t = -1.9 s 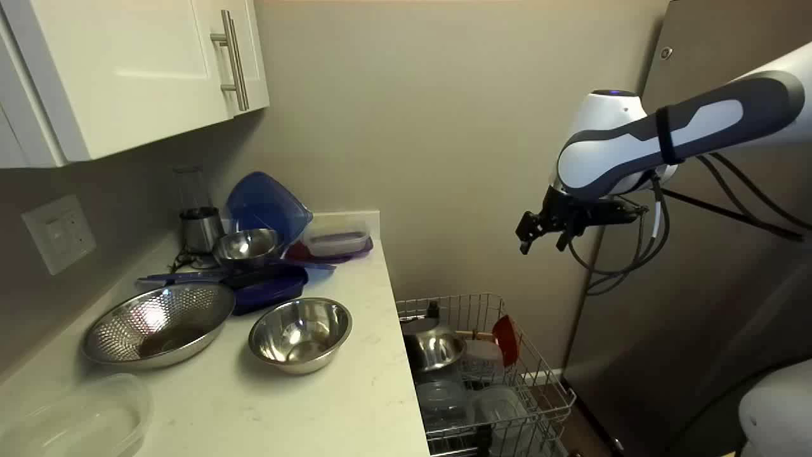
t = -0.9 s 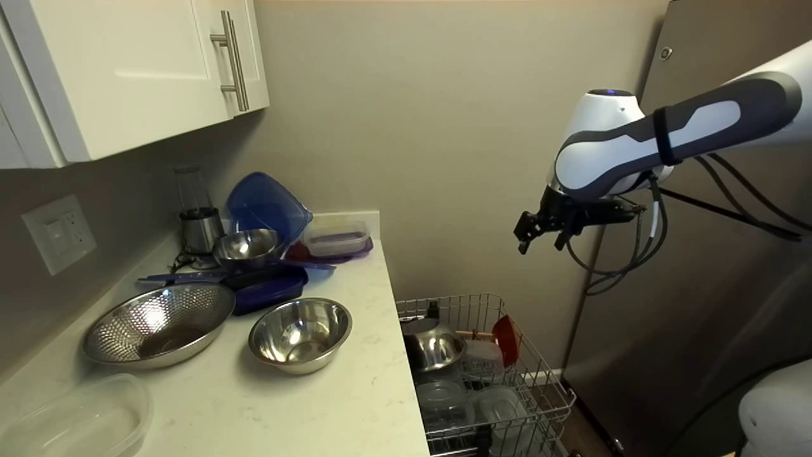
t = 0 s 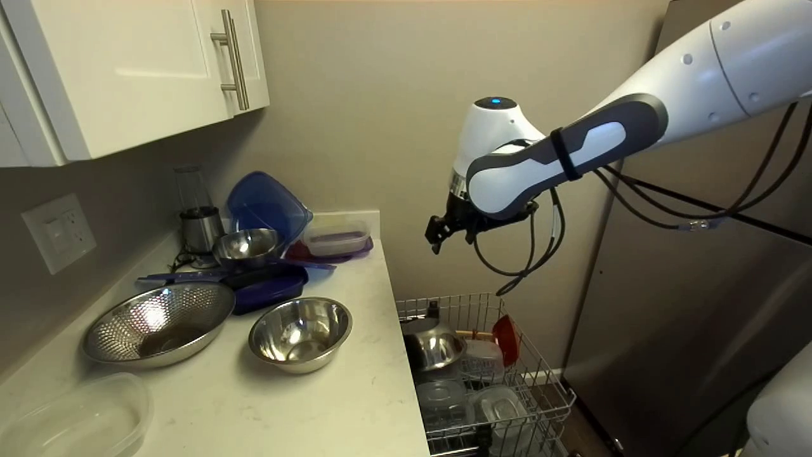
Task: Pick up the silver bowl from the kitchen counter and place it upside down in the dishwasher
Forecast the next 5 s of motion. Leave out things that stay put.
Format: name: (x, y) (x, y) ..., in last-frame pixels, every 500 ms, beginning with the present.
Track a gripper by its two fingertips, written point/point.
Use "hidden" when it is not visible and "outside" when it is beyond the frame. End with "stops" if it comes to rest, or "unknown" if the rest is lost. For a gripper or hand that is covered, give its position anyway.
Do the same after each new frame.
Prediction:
gripper: (467, 242)/(437, 251) (425, 251)/(396, 260) (392, 264)/(365, 277) (372, 280)/(346, 286) (377, 294)/(354, 292) (373, 299)/(351, 294) (370, 304)/(349, 298) (359, 318)/(343, 306) (346, 315)/(336, 297) (326, 319)/(319, 299) (326, 312)/(312, 299)

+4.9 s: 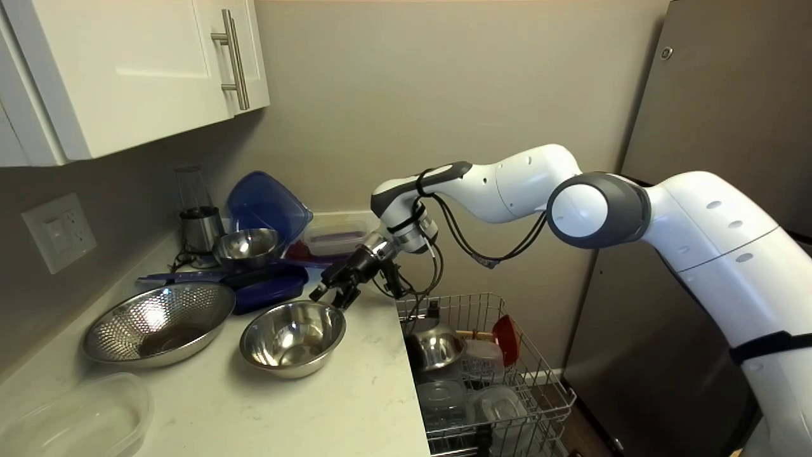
silver bowl: (293, 339) (293, 339) (293, 339) (293, 339) (293, 339) (299, 340) (305, 340) (311, 319) (334, 285) (367, 277) (409, 286)
gripper: (325, 317)/(313, 301) (331, 299)/(313, 289) (341, 294)/(323, 289) (342, 308)/(327, 307) (339, 319)/(327, 320) (334, 326)/(329, 327) (336, 322)/(334, 322) (342, 306)/(340, 306) (367, 269)/(364, 269) (404, 267)/(400, 267) (447, 279)/(444, 279)

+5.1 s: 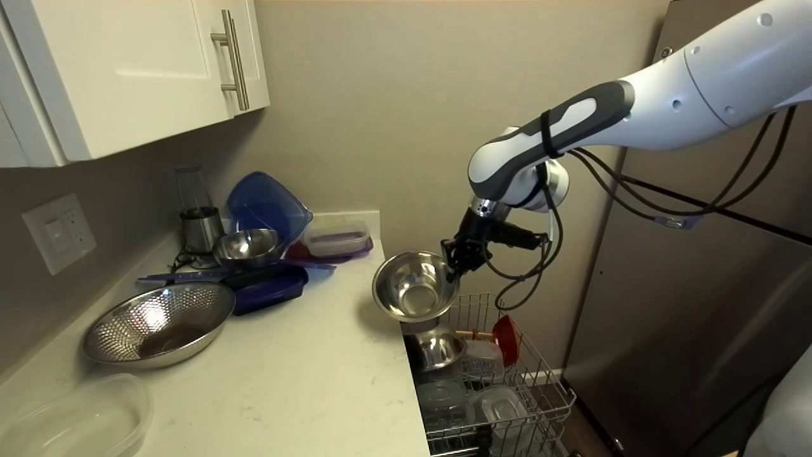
silver bowl: (415, 287) (449, 295) (458, 296) (458, 297) (447, 302) (439, 305) (444, 297) (452, 289) (466, 286) (476, 288) hidden
gripper: (453, 281)/(449, 281) (487, 291)/(483, 291) (511, 277)/(507, 278) (481, 278)/(478, 280) (462, 280)/(460, 283) (458, 278)/(455, 281) (459, 277)/(457, 280) (462, 262)/(460, 265) (470, 265)/(468, 268) (478, 263)/(477, 266) (475, 251)/(474, 255)

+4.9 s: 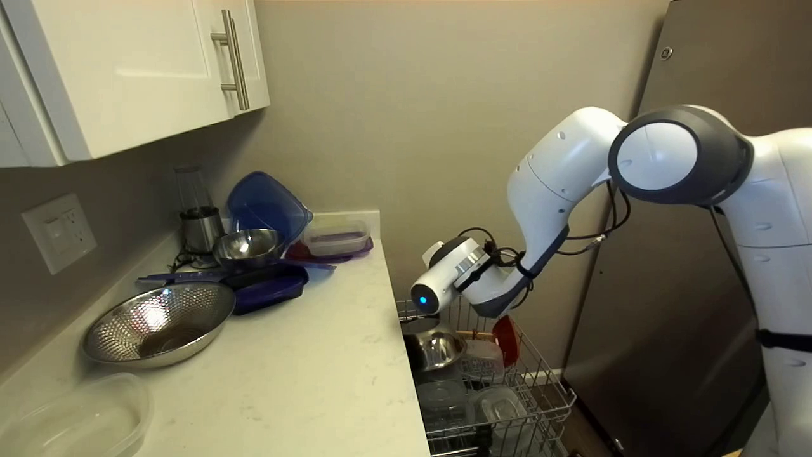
gripper: (476, 253)/(475, 256) (477, 253)/(477, 256) (476, 254)/(476, 257) (475, 256)/(475, 259) (464, 276)/(465, 279) (466, 290)/(466, 293) (472, 296)/(472, 299) (478, 309)/(478, 312) stops

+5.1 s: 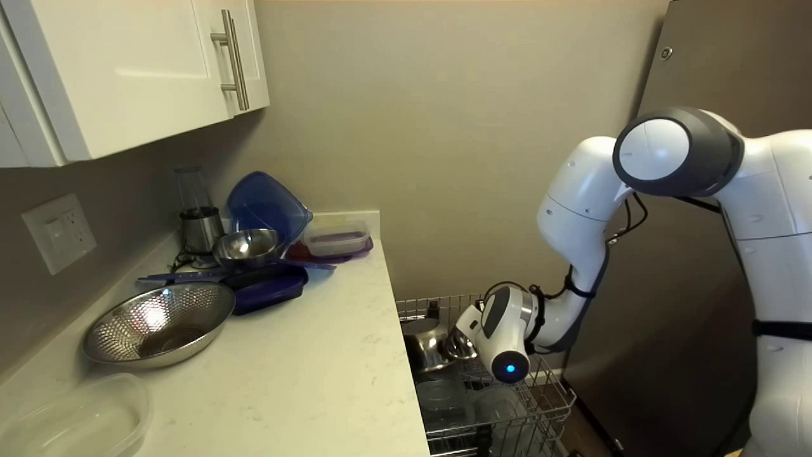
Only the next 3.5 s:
silver bowl: (478, 335) (481, 343) (480, 356) (479, 362) (483, 383) (491, 411) stops
gripper: (477, 312)/(477, 315) (479, 319)/(479, 323) (473, 323)/(474, 326) (476, 330)/(477, 333) (461, 346)/(463, 357) (448, 354)/(457, 380) (447, 337)/(455, 367) (443, 325)/(448, 356)

